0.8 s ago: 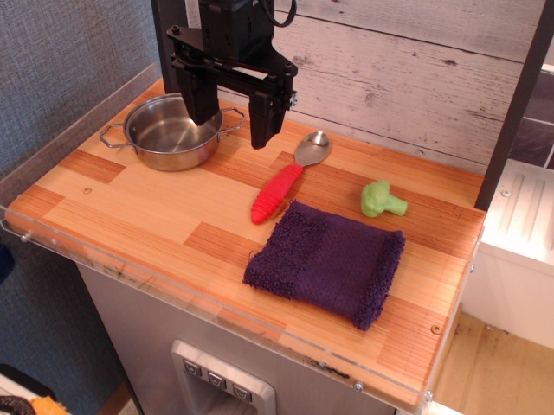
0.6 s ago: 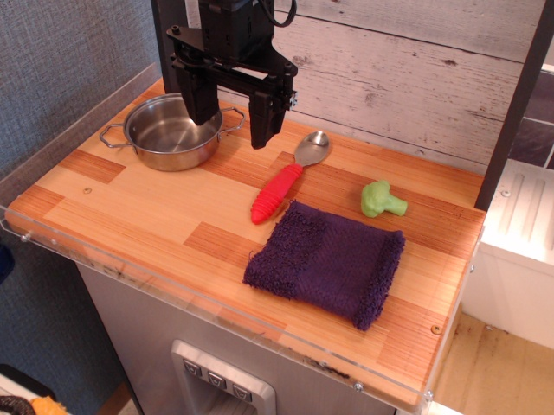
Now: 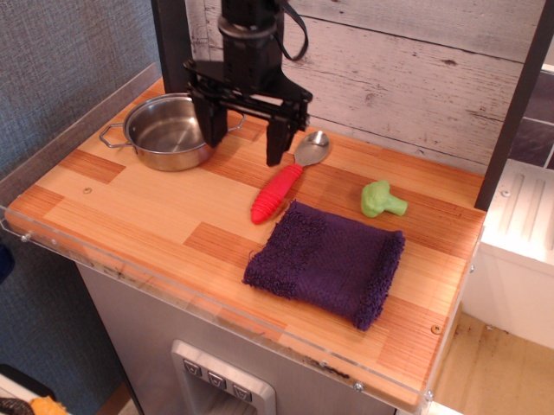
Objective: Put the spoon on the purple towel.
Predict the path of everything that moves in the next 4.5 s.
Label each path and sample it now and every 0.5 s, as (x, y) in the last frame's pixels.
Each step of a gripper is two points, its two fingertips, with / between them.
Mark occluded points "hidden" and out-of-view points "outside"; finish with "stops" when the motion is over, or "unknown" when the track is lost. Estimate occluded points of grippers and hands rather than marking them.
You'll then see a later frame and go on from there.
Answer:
spoon with red handle: (291, 176) (291, 176) (291, 176) (286, 155) (298, 180) (309, 211) (315, 235) (322, 259) (323, 264) (323, 264)
purple towel: (325, 263) (325, 263) (325, 263) (325, 263) (325, 263) (331, 266) (340, 271) (349, 276) stops
black robot gripper: (214, 144)/(274, 163) (241, 174)/(296, 192) (260, 183)/(296, 195) (261, 165)/(289, 174) (272, 192)/(302, 203) (276, 216)/(315, 231) (271, 229)/(323, 249) (267, 241)/(332, 267) (234, 211)/(295, 236) (202, 178)/(256, 203)

